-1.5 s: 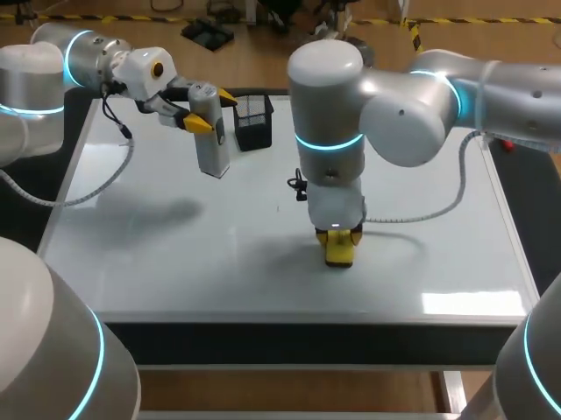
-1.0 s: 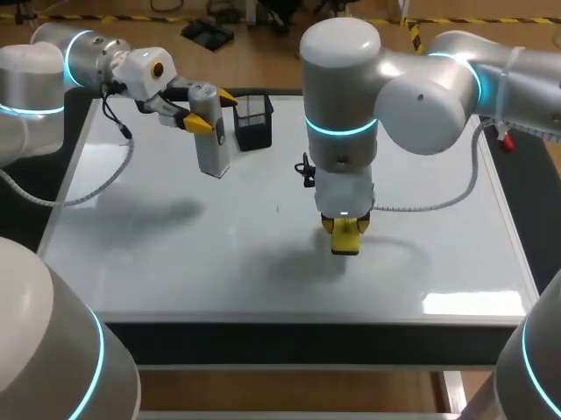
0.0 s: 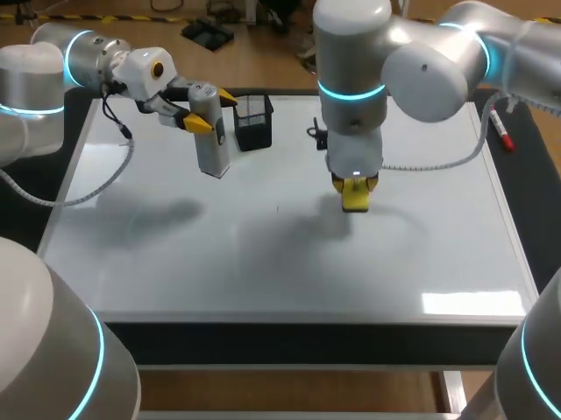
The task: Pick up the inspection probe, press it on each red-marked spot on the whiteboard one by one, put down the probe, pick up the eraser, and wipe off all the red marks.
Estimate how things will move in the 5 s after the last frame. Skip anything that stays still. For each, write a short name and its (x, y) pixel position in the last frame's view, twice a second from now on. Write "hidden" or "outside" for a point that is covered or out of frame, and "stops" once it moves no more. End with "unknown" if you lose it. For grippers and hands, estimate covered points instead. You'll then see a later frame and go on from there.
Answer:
yellow whiteboard eraser: (354, 189) (344, 170) (335, 151) (327, 136) (325, 135) stops
robot's right gripper: (356, 188) (349, 154) (332, 140) (327, 135) (325, 135) (325, 135) (327, 129) (348, 114) (376, 97) (389, 89) (391, 82)

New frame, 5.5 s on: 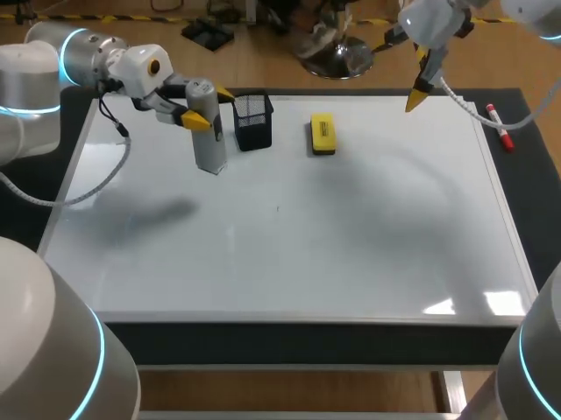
gray inspection probe: (206, 126) (212, 92) (229, 69) (238, 66) (245, 61) (248, 65) (248, 66) (249, 68) (249, 73) (248, 80) (249, 88)
robot's left gripper: (218, 108) (226, 73) (241, 49) (252, 45) (258, 36) (260, 40) (261, 39) (261, 43) (261, 47) (259, 55) (260, 63)

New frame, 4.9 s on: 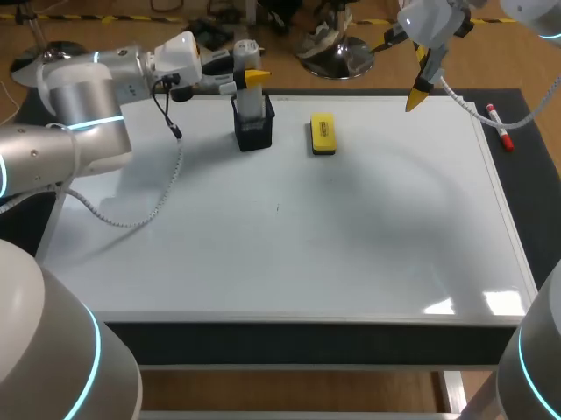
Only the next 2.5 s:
gray inspection probe: (249, 87) (251, 92) (252, 98) (252, 101) stops
robot's left gripper: (260, 61) (262, 68) (263, 73) (263, 76) (263, 75) (255, 70)

